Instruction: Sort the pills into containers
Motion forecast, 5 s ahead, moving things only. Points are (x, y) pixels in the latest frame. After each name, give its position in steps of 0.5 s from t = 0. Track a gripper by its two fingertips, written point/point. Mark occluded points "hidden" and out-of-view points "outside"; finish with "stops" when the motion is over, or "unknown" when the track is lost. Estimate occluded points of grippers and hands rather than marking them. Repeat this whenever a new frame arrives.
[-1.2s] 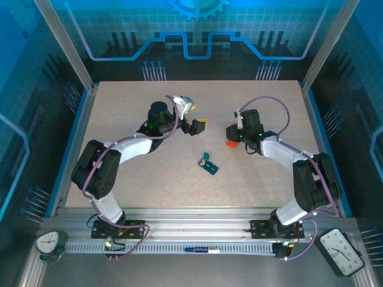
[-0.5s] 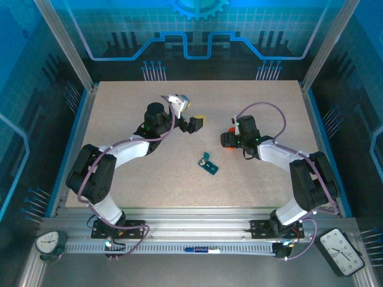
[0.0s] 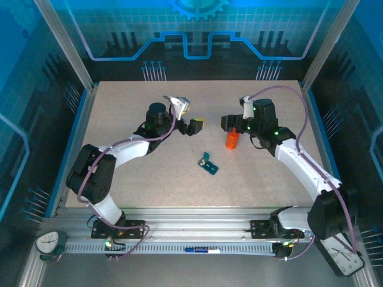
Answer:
robot's left gripper: (189, 109)/(203, 120) (191, 116)/(204, 127) (197, 131)/(203, 136) (205, 136)/(207, 137) (209, 142)/(210, 144) (208, 149)/(209, 150) (207, 154)/(207, 154) (204, 158)/(204, 158) (202, 162)/(202, 162) stops
robot's right gripper: (223, 120)/(240, 118) (214, 169)/(228, 166) stops

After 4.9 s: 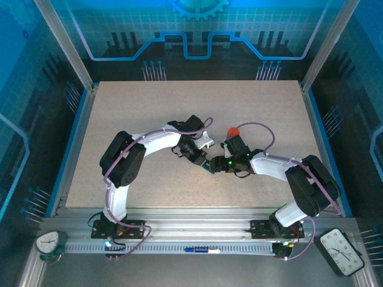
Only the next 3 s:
robot's left gripper: (202, 164)/(202, 164) (202, 164)/(202, 164) (203, 162)/(204, 163) (195, 126)/(207, 133) (142, 109)/(163, 115) (128, 137)/(148, 140) (130, 133)/(149, 135)
robot's right gripper: (213, 167)/(225, 167) (212, 167)/(225, 167) (212, 166)/(224, 166) (213, 141)/(229, 139) (262, 121)/(285, 126) (268, 135)/(290, 140) (251, 140)/(271, 139)

